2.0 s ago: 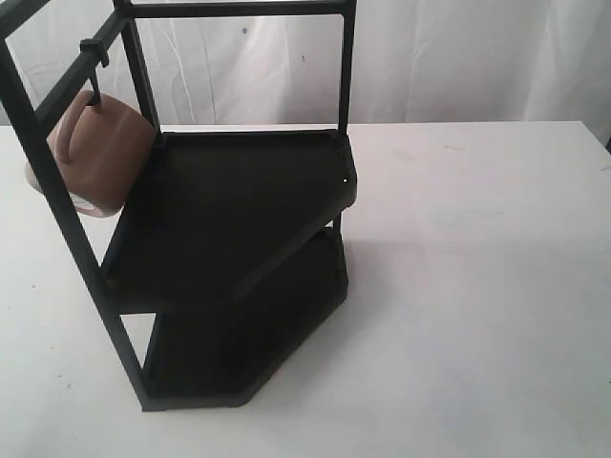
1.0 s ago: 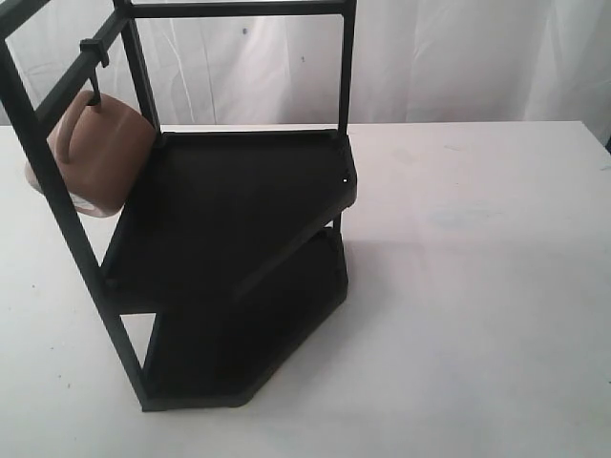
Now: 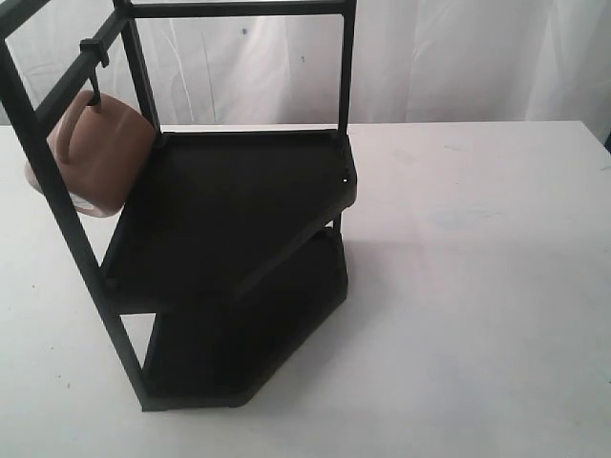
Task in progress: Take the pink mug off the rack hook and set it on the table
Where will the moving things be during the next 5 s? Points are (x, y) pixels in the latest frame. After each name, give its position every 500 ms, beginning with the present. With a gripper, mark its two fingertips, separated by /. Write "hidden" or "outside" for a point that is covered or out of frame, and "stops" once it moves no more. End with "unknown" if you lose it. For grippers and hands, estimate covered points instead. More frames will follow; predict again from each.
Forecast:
pink mug: (93, 154) (93, 154) (95, 154) (95, 154) (97, 153) (102, 149) (103, 135) (88, 114) (83, 117) (54, 113) (30, 92)
black two-tier rack: (199, 212) (199, 212) (200, 212) (200, 212) (202, 212) (207, 213) (213, 215) (219, 218) stops
robot's left gripper: outside (23, 134)/(45, 154) (41, 164)/(65, 200) (41, 127)/(70, 160) (54, 110)/(101, 160) (73, 119)/(88, 135) (73, 118)/(88, 135) (46, 96)/(64, 112) (42, 99)/(60, 116) (9, 90)/(29, 105) outside

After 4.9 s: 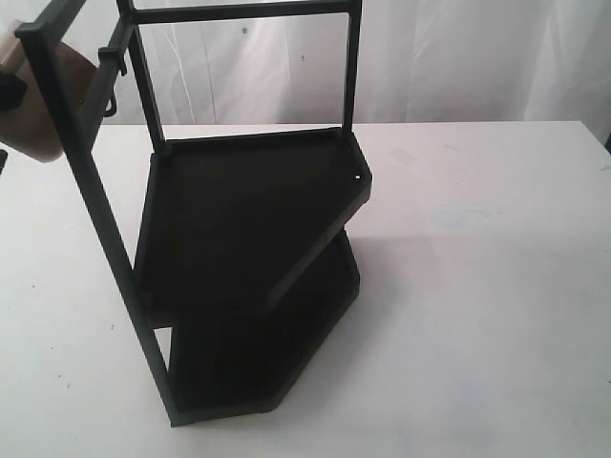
pink mug: (37, 94) (0, 88) (13, 161) (44, 212) (72, 185) (112, 237) (49, 211) (88, 223) (118, 226) (89, 221) (114, 228)
robot's left gripper: outside/(11, 82) outside outside (30, 197)/(49, 195) (39, 168)/(54, 163) (92, 239)/(106, 238) (25, 212)/(41, 209) (67, 218)/(83, 219) (107, 230)/(122, 236) (80, 223)/(95, 223) (95, 222)/(110, 223)

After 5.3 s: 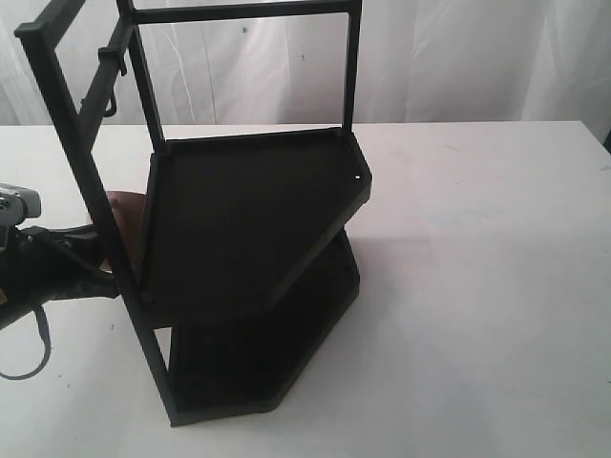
pink mug: (129, 232) (126, 234) (109, 238) (101, 243) stops
robot's left gripper: (114, 233)/(129, 236) (117, 236)/(131, 239) (112, 276)/(136, 279) (119, 280)/(143, 284) (95, 221)/(108, 223) outside/(4, 191) outside outside outside outside outside

